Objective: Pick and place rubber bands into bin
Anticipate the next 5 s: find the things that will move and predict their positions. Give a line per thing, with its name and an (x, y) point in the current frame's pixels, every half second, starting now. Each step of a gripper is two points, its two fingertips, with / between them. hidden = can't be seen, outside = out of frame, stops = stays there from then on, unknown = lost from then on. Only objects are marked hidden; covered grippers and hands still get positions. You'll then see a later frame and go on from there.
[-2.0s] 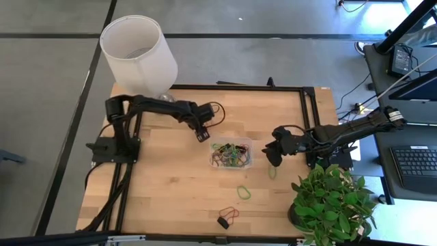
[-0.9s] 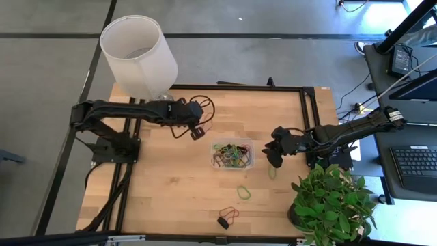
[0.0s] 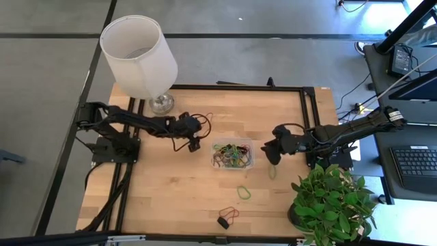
thin red rubber band: (207, 122) (207, 122) (207, 122) (206, 122) (210, 126) (223, 142) (230, 150) stops
robot's left gripper: (199, 128)/(203, 137) (198, 129)/(201, 138) (203, 132)/(205, 137) (202, 129)/(202, 129) (208, 119)/(208, 119) (228, 135)/(228, 135) (228, 147)/(228, 147) (227, 146)/(228, 152) (207, 138)/(207, 138) (187, 138)/(187, 138) (183, 136)/(183, 136)
robot's right gripper: (261, 149)/(264, 145) (260, 143)/(264, 140) (260, 142)/(264, 138) (260, 142)/(264, 138) (260, 142)/(264, 138) (260, 142)/(264, 138) (260, 142)/(264, 138) (260, 143)/(264, 138) (265, 146)/(266, 145) (275, 163)/(277, 162) (273, 172)/(277, 170)

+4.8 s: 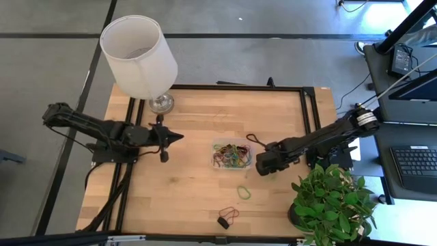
green rubber band: (272, 171) (272, 171) hidden hidden hidden hidden hidden (240, 156) stops
robot's left gripper: (184, 137)/(184, 137) (180, 137)/(180, 137) (176, 135)/(176, 135) (176, 136)/(176, 136) (176, 137)/(176, 137) (176, 137)/(176, 137) (188, 151)/(188, 151) (215, 179)/(215, 180) (232, 196)/(230, 202) (230, 207)/(228, 213) (228, 210)/(228, 210)
robot's right gripper: (272, 170)/(276, 169) (274, 173)/(276, 172) (277, 168)/(277, 168) (253, 151)/(253, 151) (246, 151)/(247, 150) (246, 153)/(250, 151) (258, 147)/(259, 147) (273, 154)/(273, 154) (279, 161)/(279, 161) stops

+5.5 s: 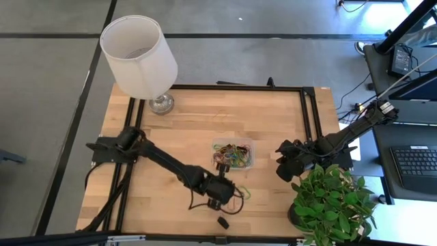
red rubber band: (234, 201) (237, 177) (240, 154) (236, 153) hidden hidden (223, 158) stops
potted green plant: (332, 206) (332, 206) (332, 206) (332, 206) (332, 206) (328, 206) (323, 206) stops
robot's left gripper: (229, 186)/(229, 186) (237, 159)/(237, 159) (230, 157)/(230, 157) (226, 157)/(226, 160) (226, 157)/(226, 159) (205, 166)/(205, 166) (186, 174)/(186, 174) (184, 177)/(184, 177) (184, 177)/(184, 177) (183, 177)/(183, 177) (186, 174)/(186, 174)
robot's right gripper: (277, 162)/(277, 162) (276, 160)/(276, 160) (274, 160)/(275, 160) (274, 160)/(274, 159) (269, 163)/(269, 163) (252, 175)/(252, 175) (250, 183)/(250, 183) (248, 191)/(249, 189) (243, 193)/(247, 189) (247, 190)/(247, 190) (236, 171)/(236, 171)

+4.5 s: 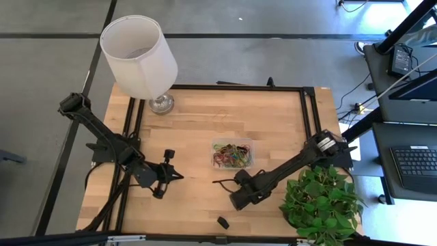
small black band: (223, 222) (223, 222) (223, 222) (223, 222) (223, 222) (223, 222) (223, 222) (229, 206) (235, 190) (240, 177) hidden
robot's left gripper: (183, 177)/(183, 177) (186, 174)/(186, 174) (188, 173)/(188, 173) (190, 177)/(190, 178) (207, 183)/(207, 183) (220, 199)/(220, 200) (224, 214)/(221, 220) (227, 218)/(221, 226) (226, 213)/(226, 213) (244, 169)/(244, 169) (243, 143)/(243, 143)
robot's right gripper: (247, 190)/(247, 190) (236, 171)/(236, 171) (229, 153)/(230, 152) (231, 157)/(236, 151) (238, 155)/(241, 149) (255, 153)/(257, 146) (277, 155)/(280, 150) stops

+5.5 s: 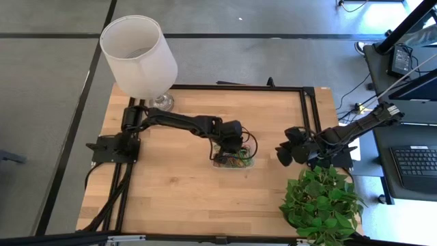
robot's left gripper: (235, 150)/(235, 150) (235, 146)/(233, 151) (231, 134)/(231, 136) (208, 128)/(208, 128) (192, 129)/(192, 129) (184, 134)/(184, 134) (178, 133)/(178, 133) (174, 135)/(174, 135) stops
robot's right gripper: (276, 149)/(280, 146) (275, 146)/(279, 143) (271, 132)/(276, 129) (241, 118)/(247, 112) (221, 111)/(227, 104) (221, 114)/(228, 108) (220, 115)/(227, 110) (221, 116)/(228, 111) (224, 115)/(232, 111) (228, 117)/(228, 117) (226, 104)/(226, 104)

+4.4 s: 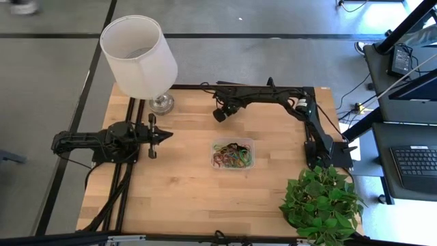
yellow rubber band: (221, 120) (224, 118) (227, 116) (230, 134) (232, 152) (234, 152) stops
robot's right gripper: (228, 117)/(228, 117) (227, 106)/(227, 106) (226, 104)/(226, 104) (236, 135)/(236, 135) (239, 150)/(239, 150) (240, 152)/(242, 148) (238, 150)/(239, 143) (250, 153)/(250, 153) (266, 150)/(266, 150) (273, 145)/(273, 145) (275, 141)/(275, 140)

